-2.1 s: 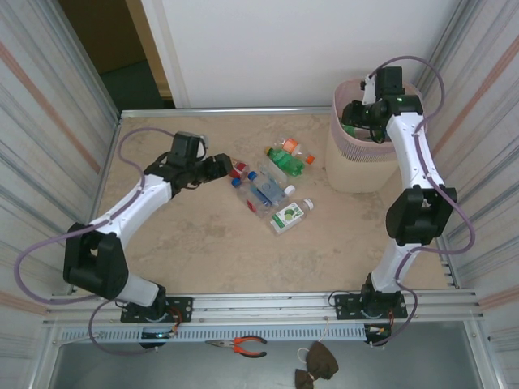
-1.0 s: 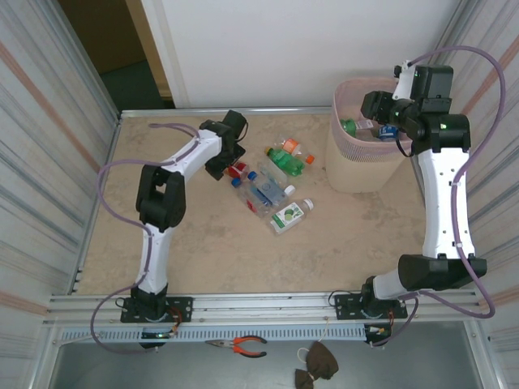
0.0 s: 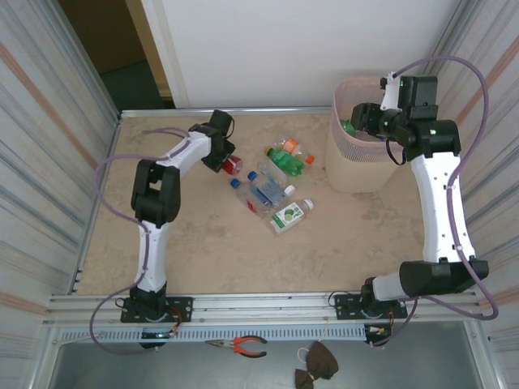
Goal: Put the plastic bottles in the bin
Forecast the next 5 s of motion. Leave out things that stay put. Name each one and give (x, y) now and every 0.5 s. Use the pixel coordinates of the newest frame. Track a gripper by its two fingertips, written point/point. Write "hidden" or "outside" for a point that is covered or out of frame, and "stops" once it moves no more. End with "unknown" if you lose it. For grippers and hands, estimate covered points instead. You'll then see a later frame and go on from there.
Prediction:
red-label amber bottle: (228, 161) (239, 132) (251, 117) (257, 122) (258, 123) (262, 122) (273, 116) (292, 111) (342, 108) (381, 107) (370, 113)
robot's left gripper: (219, 166)/(227, 154) (227, 119)/(239, 111) (251, 107)/(262, 111) (258, 115)/(269, 121) (259, 115)/(271, 122) (261, 114)/(272, 121) (262, 114)/(273, 121) (246, 110)/(263, 121) (244, 123)/(262, 132) (244, 129)/(262, 137) (243, 132)/(262, 141)
robot's right gripper: (357, 115)/(372, 117) (331, 129)/(348, 127) (289, 153)/(304, 138) (261, 149)/(277, 132) (257, 143)/(270, 128) (256, 143)/(269, 128) (257, 142)/(267, 130) (290, 118)/(302, 112) (372, 95)/(382, 105) (377, 96)/(378, 114) (370, 104)/(367, 128)

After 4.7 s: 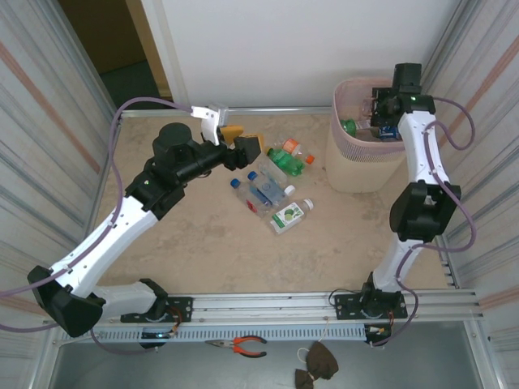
red-label amber bottle: (379, 109) (366, 115) (364, 118) stops
clear bottle with blue cap: (250, 198) (250, 198) (250, 198) (250, 198) (250, 198) (250, 198) (248, 197) (245, 196) (242, 196) (247, 177) (255, 152)
robot's left gripper: (244, 130)/(262, 138) (243, 133)/(262, 141) (244, 136)/(263, 143) (234, 164)/(251, 159) (231, 189)/(247, 179) (234, 191)/(249, 180) (237, 196)/(252, 185) (237, 203)/(250, 192) (234, 203)/(246, 194) (230, 165)/(242, 158) (249, 135)/(258, 140)
robot's right gripper: (374, 99)/(373, 117) (374, 101)/(371, 128) (400, 85)/(397, 113) (399, 95)/(403, 121) (403, 104)/(408, 130) (416, 105)/(420, 132) (414, 109)/(418, 136) (414, 110)/(418, 135) (413, 109)/(418, 134) (387, 99)/(397, 113) (335, 125)/(348, 113)

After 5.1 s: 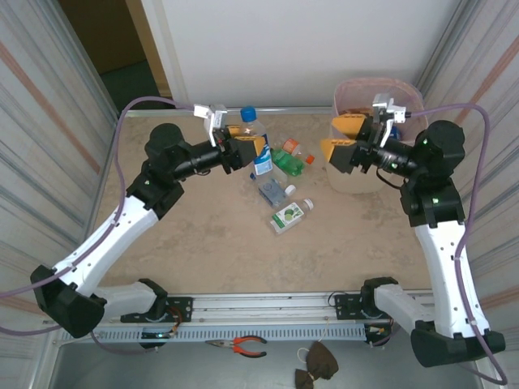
clear bottle with blue cap: (257, 146) (271, 165) (273, 168) (273, 167) (278, 158) (319, 134) (369, 108) (389, 105) (391, 119) (392, 130) (388, 131)
robot's left gripper: (256, 133)/(263, 142) (277, 146)/(276, 166) (280, 150)/(279, 172) (281, 150)/(280, 172) (271, 141)/(273, 174) (254, 141)/(261, 175) (259, 143)/(267, 174) (263, 145)/(273, 174) (266, 153)/(275, 179) (265, 153)/(274, 178) (263, 150)/(275, 172)
robot's right gripper: (324, 141)/(334, 121) (294, 185)/(296, 152) (273, 191)/(274, 162) (272, 184)/(274, 164) (274, 177)/(277, 160) (318, 125)/(330, 116) (368, 105)/(383, 105) (385, 121)/(401, 122) (388, 142)/(405, 141) (383, 143)/(407, 142) (377, 131)/(406, 129)

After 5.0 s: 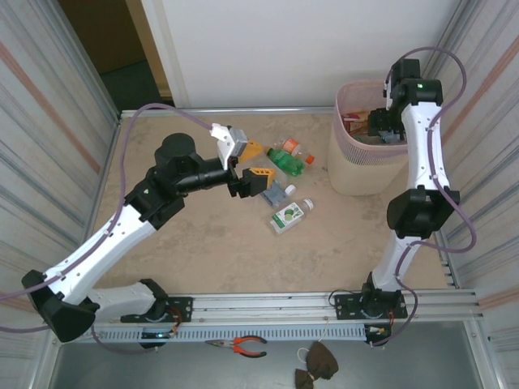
white-capped bottle with lime label: (291, 216) (291, 216) (291, 216) (291, 216) (291, 216) (291, 216) (293, 212) (301, 193) (309, 175) (307, 164) (303, 159)
robot's left gripper: (263, 150)/(275, 172) (260, 154)/(278, 163) (256, 168)/(274, 165) (274, 193)/(290, 209) (274, 210)/(288, 232) (272, 217)/(284, 237) (271, 220)/(280, 235) (277, 211)/(286, 227) (297, 186)/(304, 206) (302, 172)/(303, 199) (303, 168)/(301, 197)
robot's right gripper: (377, 132)/(405, 129) (381, 123)/(404, 123) (377, 127)/(399, 128) (380, 131)/(403, 132) (381, 131)/(405, 132) (380, 131)/(404, 132) (380, 131)/(403, 132) (379, 135)/(401, 136) (361, 136)/(380, 129) (346, 169)/(363, 133) (311, 194)/(315, 149)

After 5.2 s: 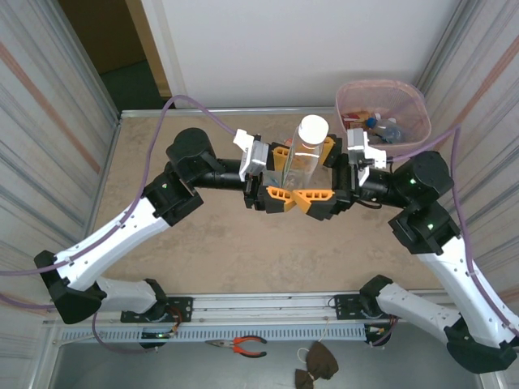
white-capped bottle with lime label: (302, 157) (302, 156) (301, 154) (318, 120) (347, 107) (378, 101) (383, 109) stops
robot's left gripper: (304, 167)/(301, 196) (302, 165)/(300, 195) (301, 164)/(299, 196) (272, 141)/(284, 180) (247, 143)/(269, 167) (247, 151)/(269, 169) (247, 152)/(269, 169) (247, 152)/(269, 169) (247, 154)/(269, 170) (249, 163)/(271, 174) (246, 164)/(267, 171)
robot's right gripper: (295, 190)/(299, 150) (288, 182)/(293, 151) (287, 180)/(292, 153) (300, 147)/(313, 124) (343, 92)/(360, 94) (374, 91)/(383, 109) (381, 102)/(383, 122) (385, 95)/(384, 122) (395, 86)/(395, 111) (374, 79)/(378, 86) (363, 101)/(366, 107)

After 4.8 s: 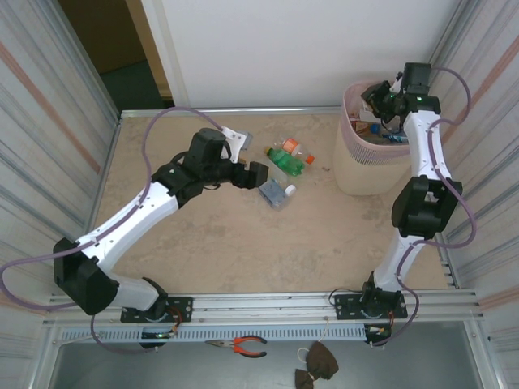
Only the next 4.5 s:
blue-capped bottle with pale blue label: (268, 190) (268, 190) (268, 190) (268, 190) (268, 190) (266, 192) (263, 195) stops
robot's left gripper: (247, 164)/(267, 172) (248, 168)/(268, 174) (241, 172)/(262, 172) (243, 181)/(262, 176) (252, 187)/(270, 181) (258, 189)/(276, 184) (254, 197)/(272, 191) (252, 200)/(271, 197) (252, 206)/(271, 204) (251, 212)/(270, 211)
robot's right gripper: (364, 97)/(368, 103) (365, 101)/(369, 106) (382, 89)/(386, 94) (387, 98)/(392, 104) (392, 102)/(398, 108) stops

